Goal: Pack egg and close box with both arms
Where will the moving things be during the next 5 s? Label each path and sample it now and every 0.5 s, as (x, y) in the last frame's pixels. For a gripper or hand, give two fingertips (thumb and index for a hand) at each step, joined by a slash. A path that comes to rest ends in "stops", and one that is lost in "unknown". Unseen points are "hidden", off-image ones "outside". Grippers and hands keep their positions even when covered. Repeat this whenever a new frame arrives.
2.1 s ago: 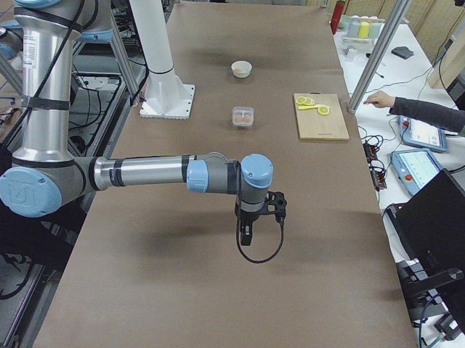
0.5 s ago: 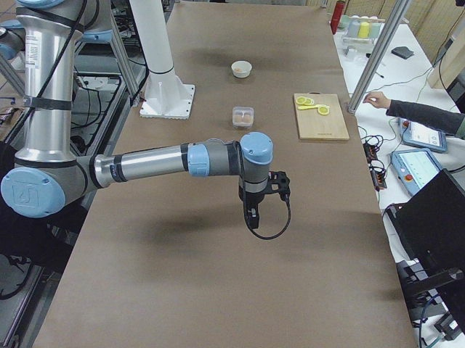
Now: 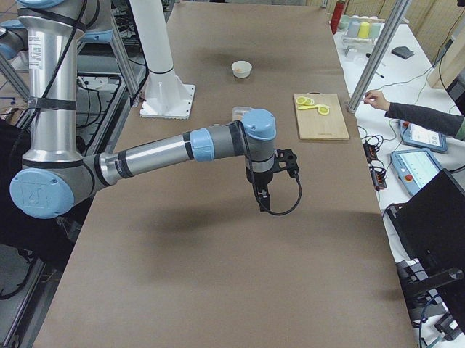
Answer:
human hand: (365, 101)/(363, 103) (365, 102)/(363, 102) (364, 103)/(363, 102) (365, 104)/(366, 103) (395, 117)/(397, 117) (439, 136)/(437, 138) outside outside outside outside outside
robot's left gripper: outside/(261, 2) outside/(265, 1) (273, 8)/(264, 11) (265, 29)/(256, 29) (256, 52)/(245, 53) (247, 65)/(238, 66) (242, 70)/(234, 71) (240, 73)/(232, 74) (241, 73)/(233, 74) (242, 74)/(235, 75) (242, 76)/(235, 77)
robot's right gripper: (258, 188)/(263, 210) (262, 183)/(268, 205) (260, 173)/(267, 195) (260, 167)/(265, 189) stops

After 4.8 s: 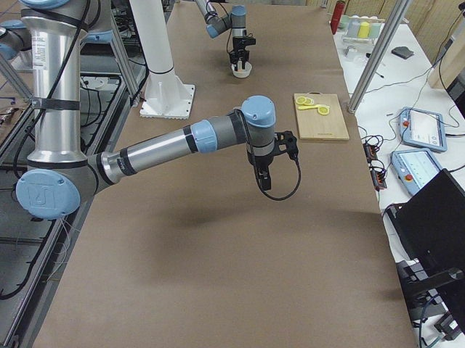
brown egg: (239, 70) (240, 70) (240, 69) (240, 69) (240, 69) (241, 68) (242, 67) (242, 67) (245, 65) (250, 69) (253, 74)
robot's left gripper: (242, 74)/(235, 76) (243, 77)/(237, 79) (243, 78)/(237, 79) (243, 76)/(236, 78) (243, 76)/(236, 77) (243, 75)/(236, 76) (242, 74)/(235, 76) (241, 74)/(235, 75) (245, 69)/(239, 70) (252, 69)/(246, 70) (255, 79)/(247, 79)

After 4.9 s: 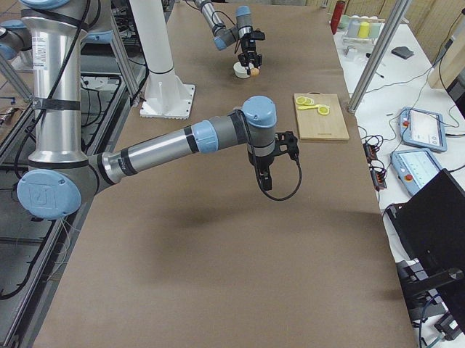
brown egg: (254, 72) (248, 86) (243, 95) (242, 102) (241, 104) (241, 106) hidden hidden hidden hidden hidden
robot's left gripper: (255, 78)/(248, 78) (250, 90)/(242, 91) (246, 99)/(238, 101) (245, 107)/(236, 109) (246, 110)/(237, 112) (245, 110)/(237, 112) (245, 110)/(237, 112) (246, 109)/(236, 112) (246, 108)/(235, 111) (249, 100)/(241, 102) (264, 76)/(256, 78)

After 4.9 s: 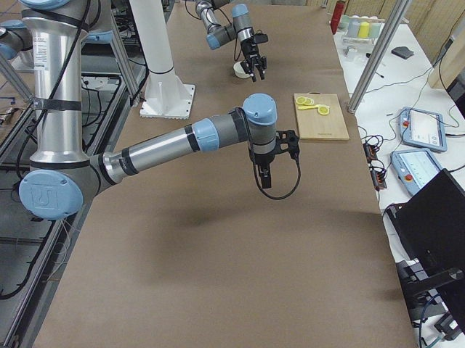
clear plastic egg box: (243, 117) hidden hidden hidden (242, 113) (241, 103) (244, 94) stops
robot's left gripper: (262, 80)/(254, 82) (275, 43)/(270, 44) (285, 12)/(279, 15) outside/(275, 0) outside outside outside outside outside outside outside
robot's right gripper: (261, 164)/(266, 186) (263, 156)/(266, 178) (266, 136)/(266, 156) (262, 119)/(260, 137) (253, 108)/(251, 120) (251, 97)/(250, 103) (249, 84)/(248, 89) (248, 87)/(248, 87) (255, 99)/(255, 99) (273, 117)/(273, 120) (279, 149)/(284, 164)

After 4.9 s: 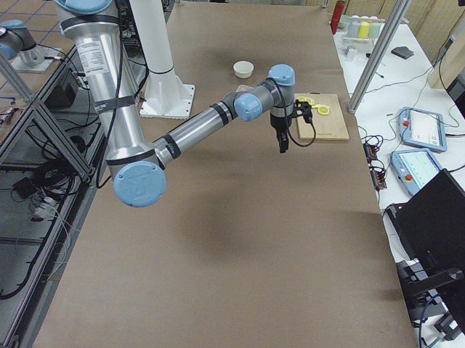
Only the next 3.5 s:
robot's right gripper: (279, 143)/(283, 156) (267, 193)/(274, 215) (250, 213)/(254, 237) (243, 216)/(246, 241) (240, 217)/(243, 242) (235, 221)/(237, 246) (230, 223)/(231, 247) (230, 218)/(231, 243)

